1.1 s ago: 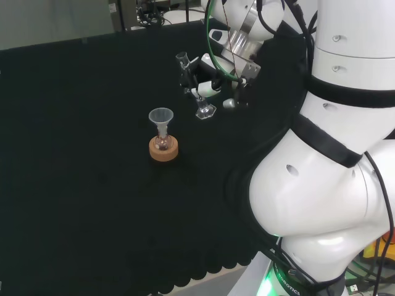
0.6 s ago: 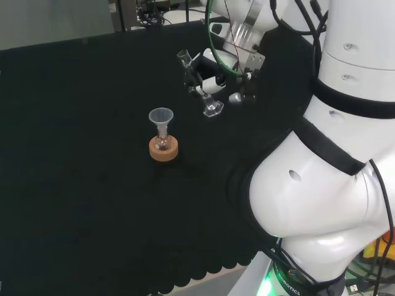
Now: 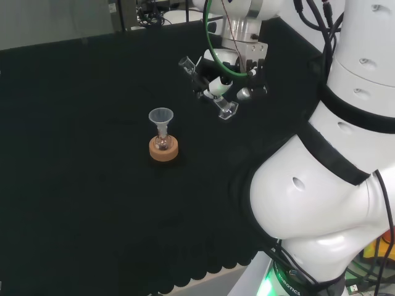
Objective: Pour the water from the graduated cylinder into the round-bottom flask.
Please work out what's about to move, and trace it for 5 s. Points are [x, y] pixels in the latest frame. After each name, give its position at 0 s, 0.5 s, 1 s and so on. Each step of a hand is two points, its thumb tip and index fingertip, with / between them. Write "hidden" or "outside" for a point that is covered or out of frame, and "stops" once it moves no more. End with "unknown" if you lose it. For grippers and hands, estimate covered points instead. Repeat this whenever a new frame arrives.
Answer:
clear glass graduated cylinder: [207, 87] [207, 96] [207, 101] [206, 106] [206, 112] [204, 114] [204, 113] [204, 112] [204, 109] stops
white and black robot hand: [199, 96]/[194, 79] [201, 105]/[193, 90] [202, 111]/[193, 97] [203, 116]/[193, 103] [204, 122]/[192, 109] [203, 124]/[191, 112] [203, 124]/[190, 111] [203, 122]/[189, 111] [204, 119]/[189, 109] stops

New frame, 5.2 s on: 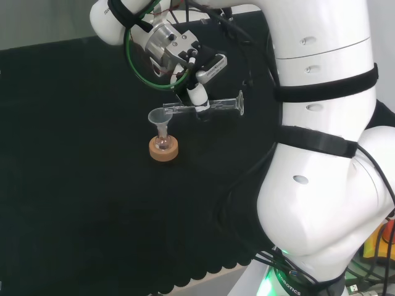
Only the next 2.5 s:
clear glass graduated cylinder: [203, 106] [204, 105] [204, 104] [204, 104] [202, 104] [197, 99]
white and black robot hand: [204, 117]/[188, 105] [205, 116]/[189, 105] [206, 115]/[189, 104] [205, 115]/[188, 104] [203, 115]/[187, 104] [196, 110]/[183, 98]

